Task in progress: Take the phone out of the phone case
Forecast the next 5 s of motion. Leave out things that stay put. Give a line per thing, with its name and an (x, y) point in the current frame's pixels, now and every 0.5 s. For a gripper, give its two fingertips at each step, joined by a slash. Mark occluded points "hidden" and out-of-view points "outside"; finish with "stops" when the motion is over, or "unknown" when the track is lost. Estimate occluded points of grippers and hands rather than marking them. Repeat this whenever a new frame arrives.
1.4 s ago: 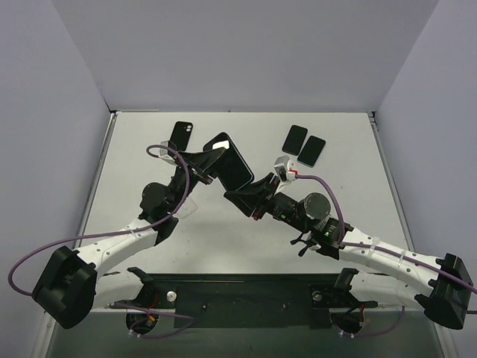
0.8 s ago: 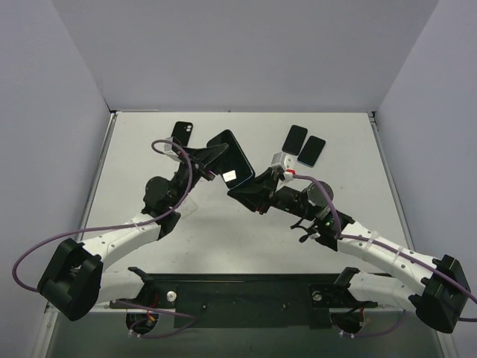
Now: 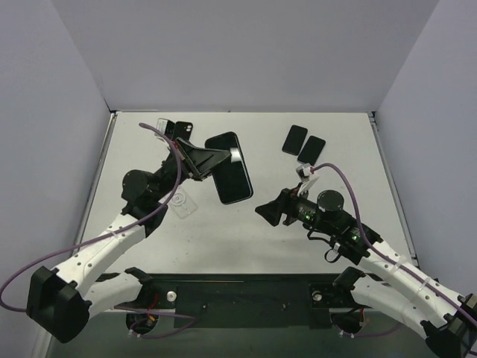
black smartphone: (229, 168) (229, 172) (223, 173) (221, 173) (220, 172) (219, 172) (219, 171) (227, 167) (235, 164) (240, 165) (239, 165)
black phone case: (229, 168) (229, 172) (223, 173) (221, 173) (220, 172) (219, 172) (219, 171) (227, 167) (235, 164) stops
robot's left gripper: (231, 152)/(230, 151) (232, 155)/(230, 155) (225, 157)/(224, 157) (220, 156)/(220, 155) (220, 157)/(220, 156) (219, 156)/(219, 156) (219, 156)/(218, 155) (230, 156)/(230, 155) (225, 171)/(224, 172) (224, 174)/(224, 177) (228, 179)/(227, 183)
robot's right gripper: (256, 209)/(268, 203) (247, 210)/(252, 200) (249, 205)/(251, 200) (243, 198)/(243, 195) (241, 199)/(241, 196) (243, 199)/(243, 196) (241, 198)/(242, 195) (227, 190)/(228, 189) (235, 184)/(234, 184) (241, 186)/(241, 186) (240, 186)/(239, 186)

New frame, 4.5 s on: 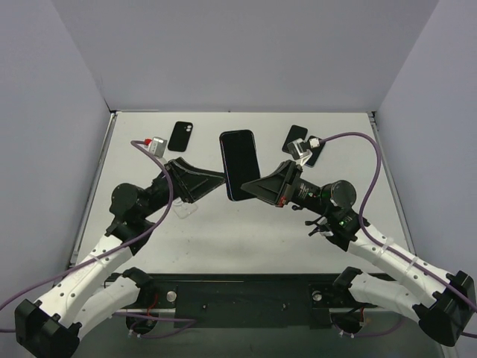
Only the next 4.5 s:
black smartphone: (240, 165) (239, 165) (259, 164) (282, 164) (314, 168) (336, 177) (338, 172) (334, 167) (331, 161) (332, 161)
black phone case: (240, 165) (239, 165) (221, 165) (201, 165) (189, 174) (184, 185) stops
robot's left gripper: (225, 174)/(224, 177) (228, 179)/(227, 183) (229, 180)/(230, 182) (206, 166)/(206, 166) (186, 184)/(189, 180) (173, 182)/(185, 169) (176, 175)/(187, 166) (183, 177)/(193, 169) (189, 179)/(199, 172) (195, 162)/(209, 161)
robot's right gripper: (241, 186)/(241, 186) (240, 186)/(239, 186) (242, 184)/(241, 184) (250, 190)/(251, 190) (322, 177)/(323, 179) (332, 183)/(333, 184) (332, 179)/(333, 181) (331, 170)/(333, 173) (335, 161)/(350, 178) (351, 150)/(376, 166)

